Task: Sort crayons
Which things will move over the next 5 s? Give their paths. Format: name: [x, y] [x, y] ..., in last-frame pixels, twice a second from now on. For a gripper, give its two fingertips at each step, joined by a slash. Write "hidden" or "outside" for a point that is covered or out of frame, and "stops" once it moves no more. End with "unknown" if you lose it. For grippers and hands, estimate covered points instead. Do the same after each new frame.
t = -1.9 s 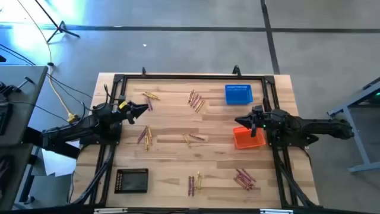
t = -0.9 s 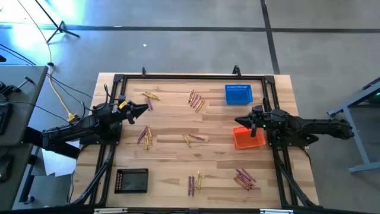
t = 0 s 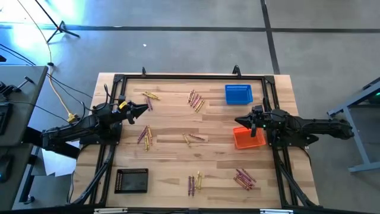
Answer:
robot's right gripper: [235, 120]/[235, 119] [235, 120]/[235, 119] [235, 120]/[235, 119] [235, 120]/[235, 119] [235, 120]/[235, 119] [235, 117]/[235, 116] [238, 109]/[238, 108] [239, 106]/[240, 105] [240, 109]/[240, 108] [222, 123]/[222, 122] [207, 131]/[207, 130]

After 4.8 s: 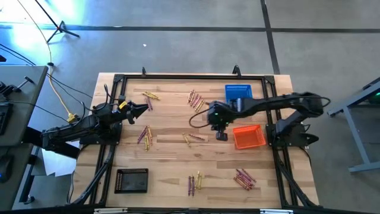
pink crayon: [197, 137] [197, 137] [197, 137] [197, 137] hidden hidden hidden hidden hidden [239, 96] [239, 96]
robot's right gripper: [211, 129]/[211, 129] [202, 133]/[202, 132] [197, 137]/[197, 131] [196, 138]/[197, 133] [195, 136]/[195, 135] [212, 112]/[212, 112] [239, 88]/[239, 88] [239, 92]/[240, 92] [234, 94]/[237, 92] [207, 112]/[208, 111] [191, 137]/[192, 135]

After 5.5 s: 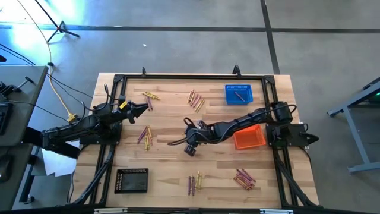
robot's right gripper: [186, 140]/[187, 138] [185, 141]/[186, 138] [184, 138]/[185, 136] [186, 140]/[188, 138] [185, 142]/[190, 138] [185, 143]/[188, 139] [187, 142]/[187, 142] [215, 125]/[215, 124] [240, 125]/[241, 125] [247, 136]/[248, 136] [245, 152]/[248, 150]

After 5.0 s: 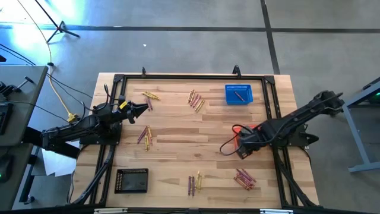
pink crayon: [249, 175] [249, 175] hidden hidden hidden hidden hidden [248, 161] [247, 129] [246, 101] [248, 93]
robot's right gripper: [245, 152]/[248, 150] [238, 163]/[241, 160] [245, 176]/[249, 173] [245, 171]/[249, 168] [245, 172]/[248, 169] [245, 172]/[249, 170] [247, 171]/[247, 170] [249, 164]/[250, 163] [241, 132]/[241, 132] [247, 95]/[247, 95] [250, 90]/[250, 90]

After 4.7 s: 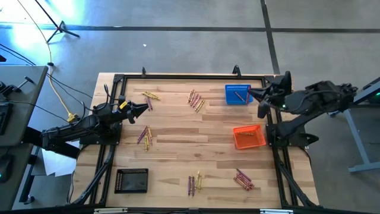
pink crayon: [248, 94] [248, 92] hidden hidden hidden hidden [229, 96] stops
robot's right gripper: [250, 90]/[250, 90] [248, 92]/[248, 92] [254, 79]/[255, 79] [249, 81]/[249, 81] [241, 83]/[241, 83] [239, 87]/[241, 86] [234, 99]/[235, 98] [238, 102]/[240, 101] [241, 132]/[242, 130] [249, 160]/[250, 158] [244, 167]/[246, 165]

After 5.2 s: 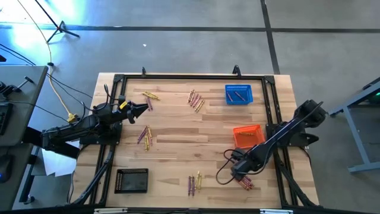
purple crayon: [243, 175] [243, 175] [243, 175] [243, 175] [243, 175] hidden hidden hidden [132, 163] [135, 170] [138, 181]
robot's right gripper: [241, 169]/[243, 167] [239, 169]/[241, 167] [245, 174]/[247, 172] [248, 175]/[250, 173] [247, 174]/[249, 172] [245, 172]/[246, 170] [239, 164]/[239, 163] [188, 154]/[188, 154] [145, 160]/[145, 160] [138, 173]/[138, 173] [141, 182]/[141, 181]

